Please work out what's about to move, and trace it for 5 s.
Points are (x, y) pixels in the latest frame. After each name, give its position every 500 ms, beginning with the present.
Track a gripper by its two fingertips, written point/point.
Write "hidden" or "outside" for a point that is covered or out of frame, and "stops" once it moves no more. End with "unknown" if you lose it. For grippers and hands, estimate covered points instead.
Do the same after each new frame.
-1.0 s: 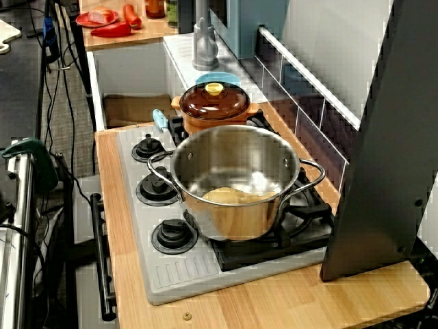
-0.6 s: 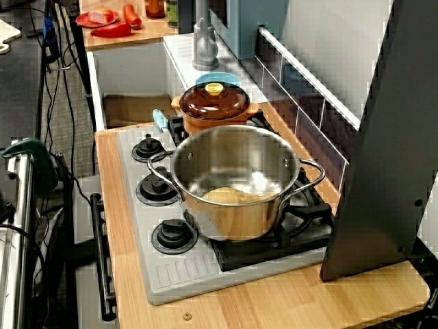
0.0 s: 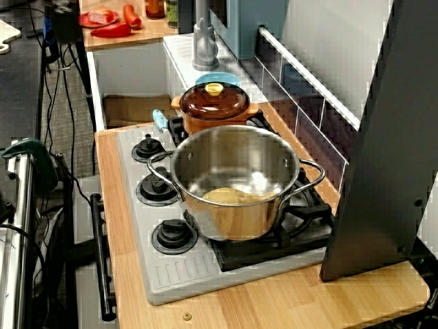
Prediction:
black robot gripper: (70, 43)/(55, 26) (135, 56)/(118, 38) (163, 62)/(146, 44) (186, 68)/(169, 51) (206, 80)/(188, 62) (215, 89)/(198, 70) (220, 93)/(203, 73) (222, 96)/(205, 77) (225, 99)/(207, 81) (226, 102)/(209, 84) (223, 100)/(211, 87)

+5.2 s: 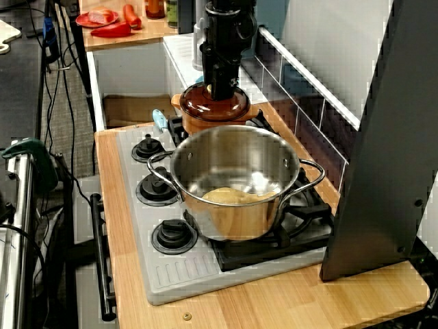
glass lid with yellow knob: (215, 101) (211, 101) (207, 99) (206, 92) (206, 83) (204, 73) (201, 61) (195, 50) (193, 41) (194, 29) (194, 25)
black robot gripper: (222, 99)/(211, 88) (219, 99)/(209, 88) (215, 96)/(205, 86) (214, 89)/(204, 78) (213, 80)/(203, 70) (211, 69)/(201, 60) (207, 56)/(197, 47) (201, 44)/(191, 36) (199, 34)/(189, 26) (200, 22)/(189, 14) (199, 18)/(189, 10)

